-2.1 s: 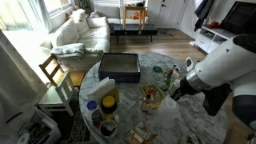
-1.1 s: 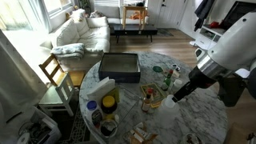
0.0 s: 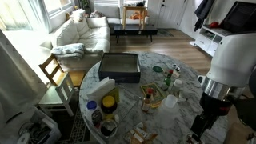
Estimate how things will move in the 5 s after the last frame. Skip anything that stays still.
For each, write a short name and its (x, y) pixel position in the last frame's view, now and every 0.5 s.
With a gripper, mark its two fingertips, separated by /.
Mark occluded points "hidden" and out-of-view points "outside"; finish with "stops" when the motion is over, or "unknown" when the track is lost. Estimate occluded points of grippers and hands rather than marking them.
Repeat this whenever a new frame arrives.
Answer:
gripper: (206, 127)/(196, 138) (207, 128)/(195, 137) (201, 133)/(193, 137) (197, 135)/(189, 139) (196, 140)/(190, 142) (196, 141)/(190, 142) (194, 142)/(190, 142) (191, 142)/(191, 142) (191, 141)/(190, 141) (196, 140)/(187, 142) (193, 142)/outside

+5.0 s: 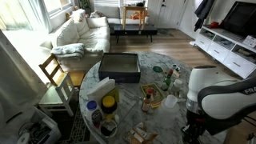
gripper: (193, 142)/outside (196, 141)/outside (192, 142)/(191, 142) (193, 140)/(189, 142) (191, 141)/(190, 142) (191, 141)/(190, 141) (200, 141)/(199, 141) (193, 118)/(192, 119) (183, 99)/(182, 99) (174, 95)/(173, 96) (172, 95)/(171, 96)

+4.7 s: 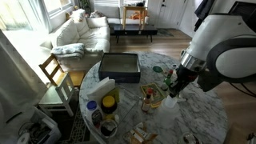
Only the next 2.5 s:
gripper: (173, 96)/(172, 96) (172, 95)/(171, 96) (172, 96)/(171, 97) (174, 96)/(170, 98) (178, 87)/(168, 93) (194, 79)/(188, 88)

